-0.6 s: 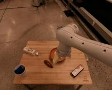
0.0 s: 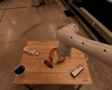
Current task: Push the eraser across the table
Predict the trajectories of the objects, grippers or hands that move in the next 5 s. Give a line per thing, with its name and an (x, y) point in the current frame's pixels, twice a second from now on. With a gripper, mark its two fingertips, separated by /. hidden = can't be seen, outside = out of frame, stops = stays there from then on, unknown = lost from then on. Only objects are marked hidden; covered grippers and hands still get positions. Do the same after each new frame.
black and white eraser: (77, 71) (77, 71) (77, 71) (77, 71) (77, 71) (77, 71) (77, 71) (77, 71) (77, 71) (77, 71) (76, 69)
robot's right gripper: (68, 58)/(54, 64) (68, 58)/(54, 64) (68, 58)/(54, 64) (68, 58)/(54, 64) (73, 59)/(63, 64) (75, 65)/(72, 66) (77, 70)/(77, 70) (80, 74)/(79, 74) (80, 76)/(79, 77) (78, 77)/(78, 77) (74, 72)/(73, 72)

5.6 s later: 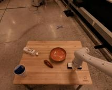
black and white eraser: (75, 66) (75, 66) (75, 66) (75, 66) (74, 66) (72, 67) (69, 67) (67, 67) (65, 67) (61, 68) (58, 68)
robot's right gripper: (73, 69)/(73, 69) (80, 67)/(79, 67) (83, 65)/(82, 65) (83, 64)/(82, 65) (81, 64)/(80, 64) (78, 64)/(78, 64) (75, 64)/(75, 64) (73, 64)/(72, 64) (71, 64)/(70, 65) (68, 65)/(67, 65) (65, 66)/(64, 67)

